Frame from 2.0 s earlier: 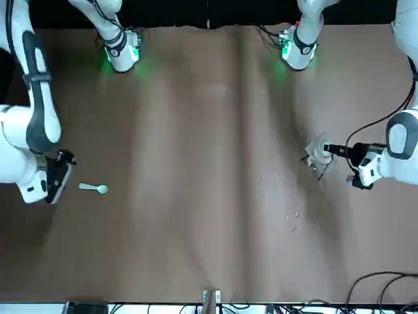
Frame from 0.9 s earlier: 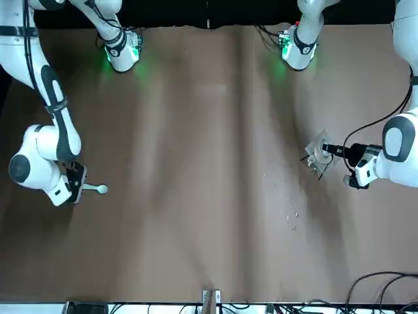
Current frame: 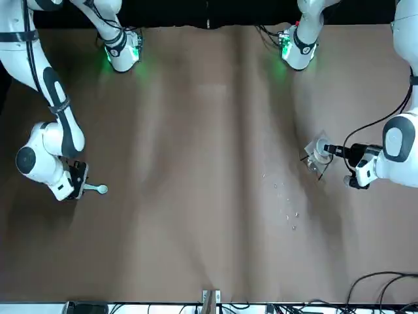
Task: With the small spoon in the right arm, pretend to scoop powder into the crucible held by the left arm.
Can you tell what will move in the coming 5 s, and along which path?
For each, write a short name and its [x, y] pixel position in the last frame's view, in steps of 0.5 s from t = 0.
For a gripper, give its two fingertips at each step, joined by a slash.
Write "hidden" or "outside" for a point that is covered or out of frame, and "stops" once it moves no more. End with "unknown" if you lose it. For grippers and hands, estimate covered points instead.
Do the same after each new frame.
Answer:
small mint-green spoon: [93, 188] [93, 188] [94, 187] [94, 187] [108, 182] [131, 173] [155, 165] [176, 158] [186, 154] [187, 156] [182, 165]
white crucible: [323, 148] [323, 148] [307, 152] [289, 157] [267, 161] [242, 166] [221, 170] [223, 174] [224, 175] stops
left gripper: [84, 187]/[84, 182] [84, 188]/[85, 184] [84, 188]/[85, 183] [84, 187]/[85, 183] [97, 181]/[99, 177] [122, 170]/[125, 167] [147, 159]/[150, 156] [170, 150]/[173, 148] [180, 144]/[184, 142] [182, 145]/[186, 143] [177, 155]/[181, 153]
right gripper: [324, 147]/[325, 150] [325, 147]/[326, 150] [309, 151]/[310, 154] [292, 155]/[293, 158] [270, 159]/[272, 162] [245, 162]/[247, 166] [224, 166]/[226, 169] [226, 169]/[228, 173] [227, 170]/[229, 174] stops

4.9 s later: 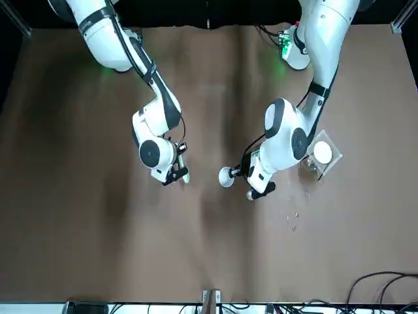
small mint-green spoon: [182, 165] [182, 166] [194, 154] [204, 145] [209, 144] [215, 144] [217, 147] [216, 149] [216, 150] [213, 152] [186, 160]
white crucible: [227, 177] [225, 175] [221, 172] [219, 170] [218, 171] [218, 171] [217, 171] [216, 171] [218, 174] [221, 176] [233, 186]
left gripper: [178, 154]/[182, 152] [177, 155]/[181, 154] [188, 143]/[193, 141] [200, 134]/[204, 131] [209, 133]/[211, 130] [218, 133]/[218, 128] [221, 134]/[221, 129] [220, 138]/[220, 133] [219, 140]/[219, 136] [217, 141]/[217, 137] [188, 149]/[187, 145]
right gripper: [229, 172]/[231, 175] [227, 171]/[229, 174] [223, 167]/[225, 171] [221, 165]/[223, 168] [220, 166]/[222, 169] [220, 166]/[222, 169] [219, 166]/[221, 169] [219, 166]/[221, 169] [221, 168]/[223, 172] [223, 171]/[225, 174] [236, 181]/[238, 184]

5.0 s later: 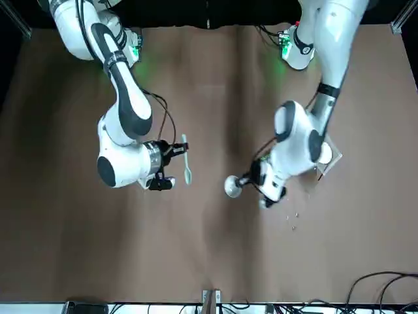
small mint-green spoon: [186, 160] [140, 173] [124, 176] [109, 179] [97, 182] stops
white crucible: [233, 186] [284, 183] [300, 172] [313, 160] [325, 149] stops
left gripper: [188, 149]/[187, 145] [136, 161]/[134, 156] [117, 169]/[116, 164] [101, 176]/[101, 171] [87, 183]/[88, 178] [88, 182]/[88, 177] [88, 182]/[89, 175] [88, 172]/[89, 165] [91, 148]/[87, 142] [83, 135]/[81, 128] [76, 121]/[74, 113]
right gripper: [236, 181]/[238, 184] [286, 178]/[289, 181] [302, 167]/[304, 171] [315, 156]/[317, 160] [327, 147]/[327, 150] [325, 146]/[326, 149] [325, 147]/[326, 150] [325, 147]/[326, 151] [329, 152]/[330, 155] [331, 150]/[332, 154] [332, 149]/[334, 153]

